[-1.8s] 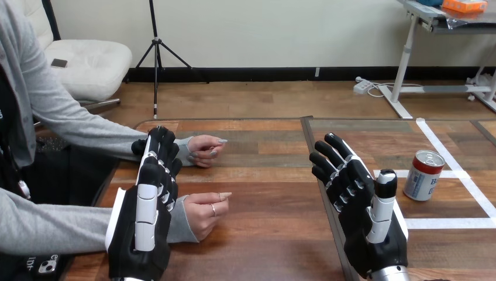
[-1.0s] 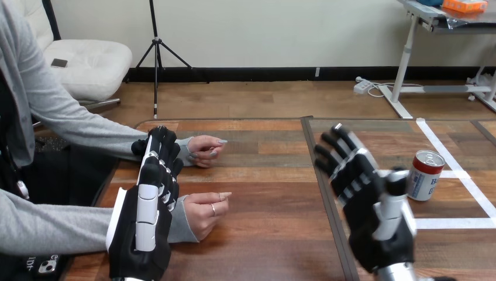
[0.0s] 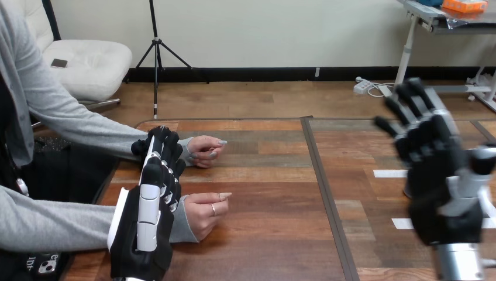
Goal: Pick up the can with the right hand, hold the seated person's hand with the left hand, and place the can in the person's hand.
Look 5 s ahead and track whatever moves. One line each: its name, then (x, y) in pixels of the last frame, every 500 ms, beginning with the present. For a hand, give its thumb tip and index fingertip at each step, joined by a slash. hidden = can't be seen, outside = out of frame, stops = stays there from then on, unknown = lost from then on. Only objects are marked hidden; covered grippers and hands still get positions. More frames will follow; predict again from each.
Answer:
right robot hand: (488, 151)/(412, 80) (491, 149)/(432, 78) (495, 147)/(452, 75) (495, 140)/(466, 75) (495, 130)/(476, 76) (495, 120)/(487, 77) (495, 108)/(489, 75) (495, 95)/(482, 71) (489, 82)/(473, 69) (477, 69)/(464, 65) (460, 66)/(451, 71)

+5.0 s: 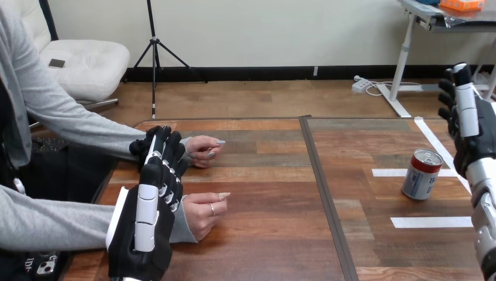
left robot hand: (152, 161)/(163, 127) (151, 162)/(162, 127) (151, 162)/(162, 126) (149, 159)/(160, 122) (148, 159)/(159, 122) (145, 160)/(156, 122) (143, 161)/(155, 122) (143, 161)/(155, 122) stops
right robot hand: (460, 66)/(451, 71) (450, 70)/(450, 80) (442, 74)/(450, 88) (443, 78)/(459, 94) (448, 78)/(465, 93) (446, 80)/(467, 94) (433, 88)/(465, 95) (420, 99)/(461, 96) (412, 110)/(460, 97) (406, 118)/(459, 100) (401, 126)/(456, 104)

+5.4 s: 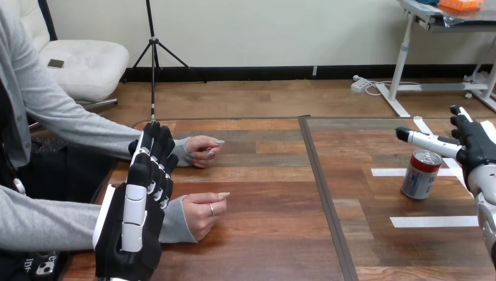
red and white drink can: (422, 175) (418, 176) (410, 180) stops
right robot hand: (397, 132)/(453, 109) (393, 139)/(448, 116) (391, 145)/(445, 122) (387, 149)/(442, 124) (387, 152)/(441, 127) (383, 156)/(436, 132) (380, 160)/(431, 137) (379, 163)/(429, 140) (378, 166)/(427, 143) (377, 168)/(425, 145) (375, 165)/(421, 141)

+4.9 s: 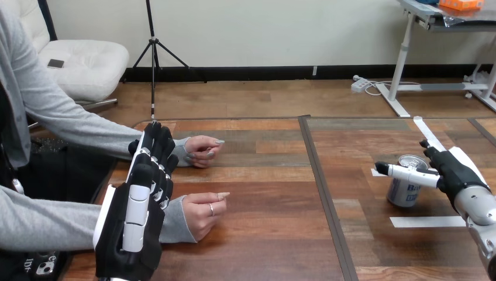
right robot hand: (376, 166)/(422, 143) (372, 158)/(418, 132) (369, 149)/(414, 121) (367, 148)/(412, 116) (364, 156)/(408, 118) (364, 162)/(408, 121) (365, 172)/(409, 131) (368, 177)/(412, 136) (370, 180)/(413, 139) (374, 186)/(409, 144) (378, 189)/(405, 150)

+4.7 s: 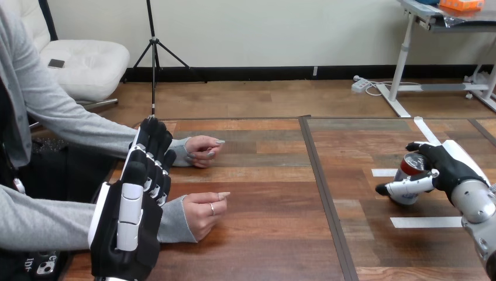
red and white drink can: (409, 179) (407, 182) (404, 185) (403, 187) (403, 188) (403, 189) (403, 190) (401, 190) (400, 191) (398, 190) (395, 189)
right robot hand: (377, 189)/(407, 147) (378, 190)/(404, 152) (380, 190)/(400, 156) (381, 190)/(398, 160) (382, 187)/(398, 162) (382, 185)/(399, 164) (382, 185)/(399, 164) (381, 186)/(397, 164) (380, 186)/(396, 164) (378, 186)/(394, 164) (375, 185)/(391, 161)

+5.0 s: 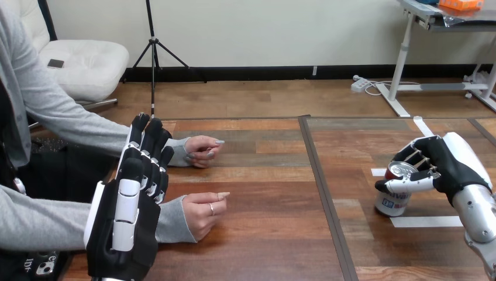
red and white drink can: (395, 189) (391, 188) (385, 180) (379, 172) (374, 166) stops
left robot hand: (133, 158)/(143, 115) (135, 158)/(143, 115) (146, 161)/(152, 116) (157, 163)/(161, 117) (171, 167)/(170, 118) (194, 181)/(182, 120) (206, 193)/(188, 123) (200, 204)/(184, 127) (194, 214)/(180, 130) (187, 216)/(177, 133) (186, 221)/(176, 140)
right robot hand: (375, 185)/(391, 161) (371, 185)/(386, 161) (365, 178)/(379, 154) (360, 171)/(373, 146) (355, 166)/(367, 140) stops
human hand (with ring) on the right: (229, 194)/(223, 201) (229, 194)/(223, 201) (229, 194)/(223, 201) (229, 195)/(223, 201) (229, 195)/(223, 201) (229, 195)/(224, 201) (231, 195)/(225, 202) (234, 196)/(228, 203) (237, 197)/(231, 204) stops

